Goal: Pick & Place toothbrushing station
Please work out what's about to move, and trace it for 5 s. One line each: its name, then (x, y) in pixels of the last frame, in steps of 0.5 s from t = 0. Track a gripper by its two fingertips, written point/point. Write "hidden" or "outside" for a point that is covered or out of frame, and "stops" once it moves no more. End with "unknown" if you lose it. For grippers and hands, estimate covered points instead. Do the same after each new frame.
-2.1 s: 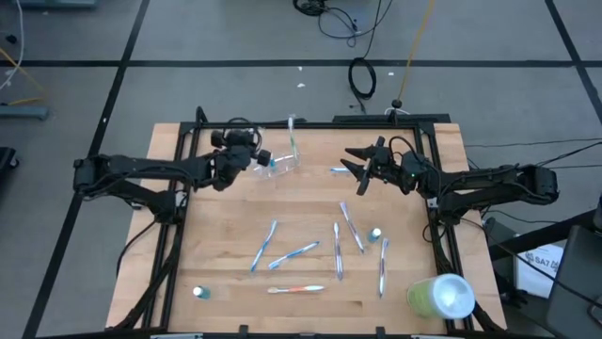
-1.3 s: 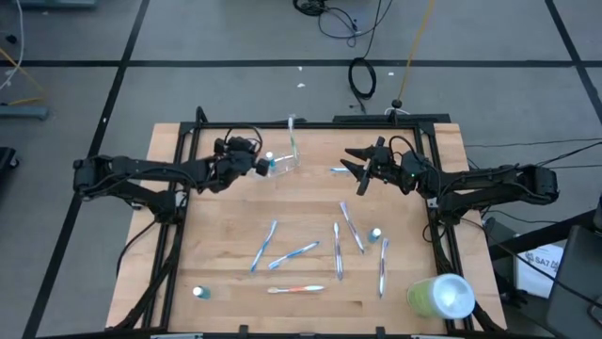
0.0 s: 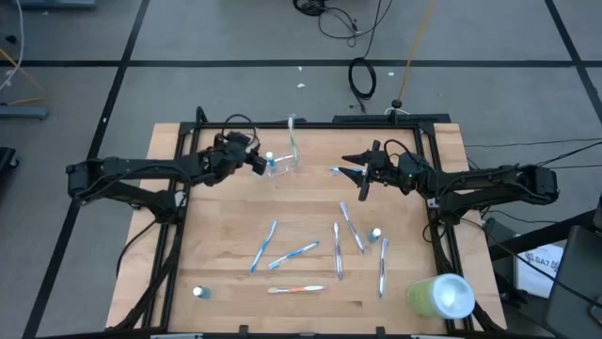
robot's left gripper: (251, 139)/(260, 145) (258, 162)/(262, 171) (251, 223)/(248, 232) (238, 253)/(231, 264) (215, 283)/(205, 295) (200, 288)/(190, 298) (203, 286)/(193, 296) stops

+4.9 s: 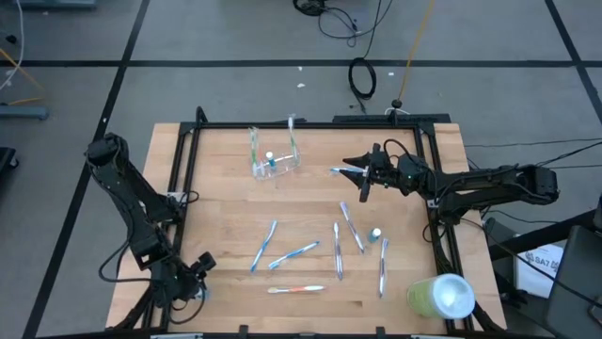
teal toothpaste tube: (202, 293) (202, 293) (202, 293) (213, 286) (237, 256) (268, 198) (275, 162) stops
robot's left gripper: (206, 290)/(195, 298) (205, 291)/(194, 298) (203, 292)/(196, 297) (213, 287)/(207, 291) (241, 259)/(236, 264) (271, 195)/(269, 203) (270, 153)/(273, 159) stops

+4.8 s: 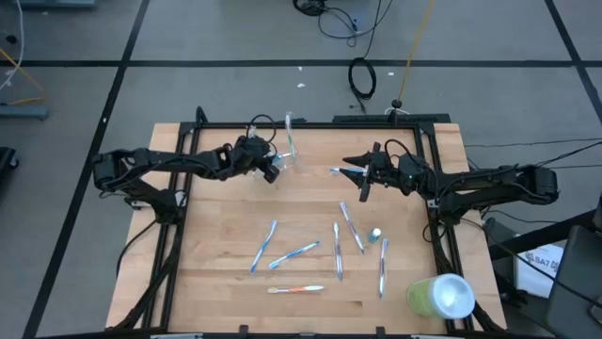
robot's left gripper: (270, 152)/(275, 156) (272, 154)/(276, 158) (271, 152)/(277, 158) (271, 148)/(278, 156) (279, 150)/(286, 160) (277, 187)/(281, 197) (251, 174)/(257, 183) (243, 162)/(250, 172) stops
robot's right gripper: (339, 169)/(342, 160) (339, 169)/(342, 160) (339, 169)/(342, 160) (339, 169)/(342, 160) (339, 169)/(342, 160) (340, 172)/(343, 163) (354, 171)/(360, 164) (368, 165)/(376, 160) (370, 173)/(377, 168) (368, 177)/(374, 172) (367, 177)/(373, 171)

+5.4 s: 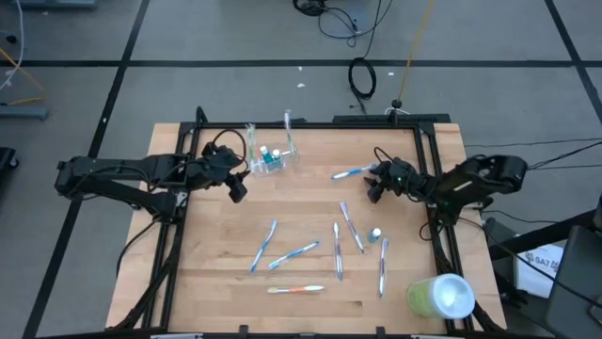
robot's right gripper: (365, 180)/(370, 174) (356, 169)/(360, 163) (350, 170)/(352, 164) (361, 175)/(363, 168) (368, 173)/(370, 168) (363, 173)/(363, 173) (359, 168)/(359, 168) (359, 174)/(362, 164) (359, 175)/(363, 162) (361, 174)/(363, 168) (357, 174)/(357, 174)

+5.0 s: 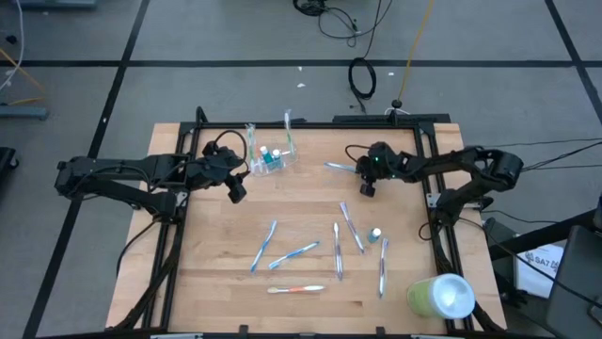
blue and white toothbrush: (350, 169) (335, 184) (314, 204) (306, 212) (299, 219) (299, 218) (298, 216) (288, 203) (283, 179) (296, 186) (301, 186)
robot's left gripper: (244, 161)/(250, 171) (245, 164)/(252, 174) (254, 179)/(260, 188) (281, 206)/(284, 215) (295, 218)/(297, 227) (297, 217)/(298, 227) (298, 219)/(298, 221) (296, 203)/(297, 205) (286, 178)/(286, 181) (299, 186)/(299, 188) (305, 185)/(305, 188)
robot's right gripper: (357, 174)/(357, 174) (343, 184)/(343, 183) (320, 206)/(320, 205) (307, 220)/(307, 219) (306, 215)/(305, 214) (304, 214)/(304, 213) (304, 215)/(303, 213) (310, 195)/(313, 186) (318, 178)/(319, 171) (306, 186)/(306, 171) (306, 183)/(306, 171)

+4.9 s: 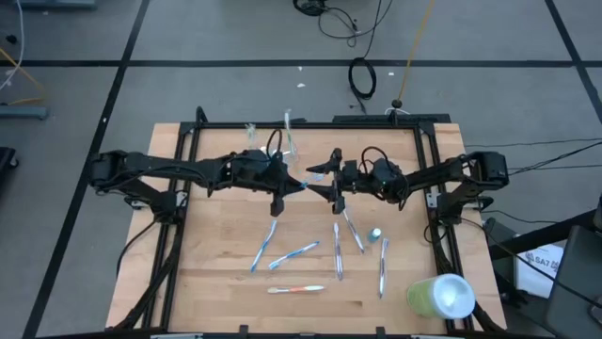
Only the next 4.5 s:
blue and white toothbrush: (301, 186) (303, 184) (303, 184) (302, 185) (301, 186) (299, 186) (297, 181) (290, 159) (290, 142) (293, 136)
robot's left gripper: (304, 187)/(304, 188) (305, 185)/(306, 186) (306, 184)/(306, 186) (306, 179)/(307, 188) (311, 181)/(311, 188) (309, 183)/(309, 185) (307, 179)/(307, 180) (298, 154)/(298, 155) (296, 123)/(296, 123) (299, 129)/(299, 129)

